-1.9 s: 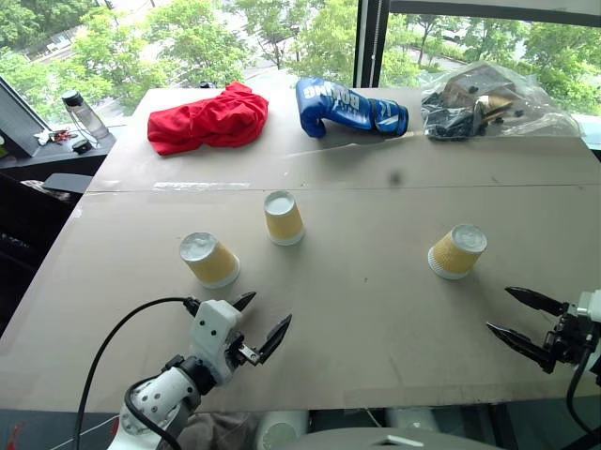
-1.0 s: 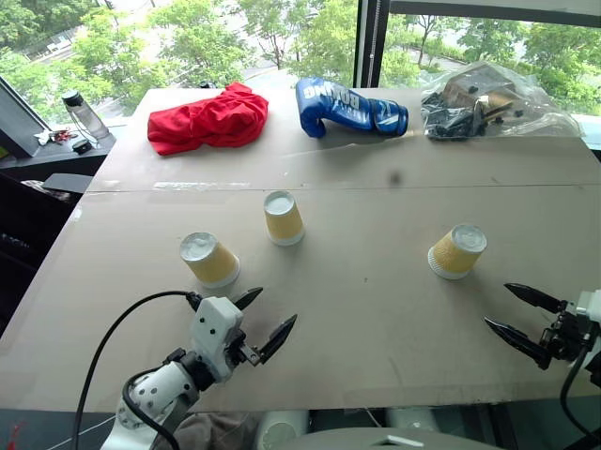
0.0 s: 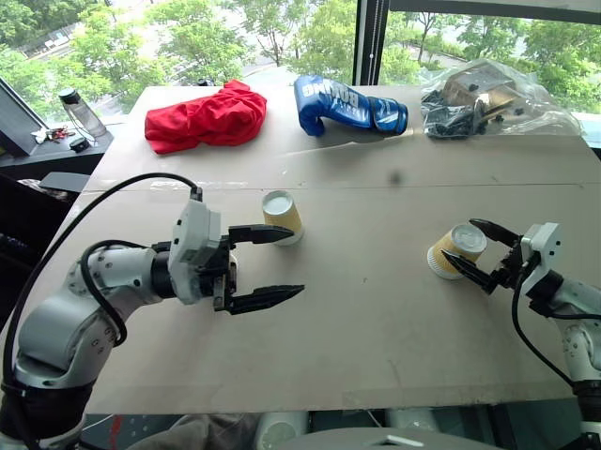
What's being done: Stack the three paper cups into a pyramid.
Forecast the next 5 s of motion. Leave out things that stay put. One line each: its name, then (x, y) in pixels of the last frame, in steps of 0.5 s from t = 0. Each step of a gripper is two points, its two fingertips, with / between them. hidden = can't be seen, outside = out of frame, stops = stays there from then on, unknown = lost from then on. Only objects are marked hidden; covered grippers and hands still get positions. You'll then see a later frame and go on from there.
yellow paper cup: (456, 252) (422, 241) (387, 230) (360, 224) stops
yellow paper cup: (282, 217) (282, 217) (282, 217) (282, 217) (282, 217) (282, 217) (282, 217) (282, 217) (283, 216) (285, 215) (317, 219)
left gripper: (294, 233)/(305, 286) (278, 229)/(293, 278) (261, 225)/(282, 271) (249, 223)/(273, 265) (247, 214)/(273, 252) (236, 200)/(269, 225) (263, 188)/(297, 208) (273, 189)/(307, 201) (272, 191)/(304, 201) (271, 192)/(300, 202) (306, 194)/(335, 208)
right gripper: (469, 220)/(440, 249) (433, 214)/(407, 240) (398, 207)/(373, 230) (371, 204)/(347, 225) (374, 190)/(353, 222) (420, 202)/(404, 242) (451, 224)/(431, 266) (456, 220)/(435, 263) (456, 219)/(437, 264) stops

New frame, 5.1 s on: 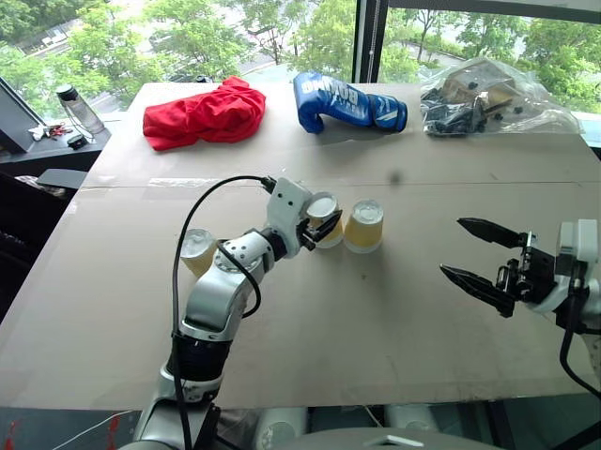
yellow paper cup: (208, 259) (208, 259) (208, 259) (208, 259) (208, 258) (204, 251) (200, 245) (199, 244) (203, 244) (209, 203) (332, 169)
left gripper: (315, 195)/(343, 210) (312, 190)/(342, 206) (305, 178)/(341, 198) (230, 189)/(279, 200) (187, 248)/(238, 246) (173, 245)/(224, 242) (167, 234)/(215, 233) (170, 217)/(216, 217) (177, 217)/(215, 217) (184, 173)/(220, 175) (342, 130)/(361, 155)
right gripper: (456, 219)/(439, 265) (458, 222)/(440, 268) (458, 220)/(440, 267) (440, 206)/(428, 255) (427, 204)/(418, 257) (428, 212)/(421, 264) (428, 210)/(420, 262) (427, 209)/(419, 262) (425, 208)/(418, 262) (426, 206)/(419, 260) (440, 212)/(428, 259)

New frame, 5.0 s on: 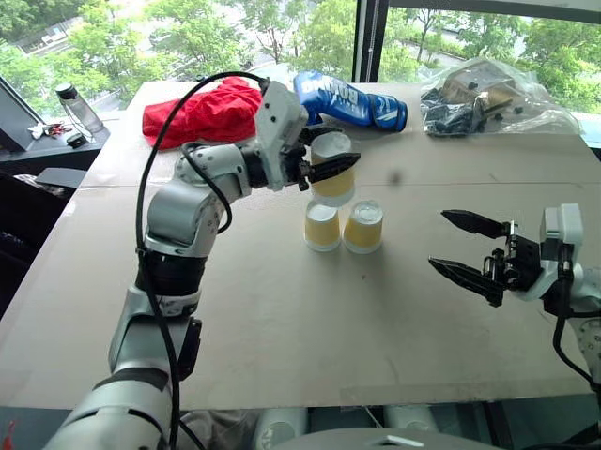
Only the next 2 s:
yellow paper cup: (332, 169) (347, 186) (352, 191) stops
left gripper: (342, 130)/(361, 155) (364, 149)/(378, 175) (365, 150)/(386, 187) (363, 119)/(387, 163) (275, 217)/(304, 242)
right gripper: (440, 212)/(428, 259) (450, 223)/(433, 269) (451, 221)/(434, 267) (452, 219)/(434, 266) (467, 245)/(447, 280)

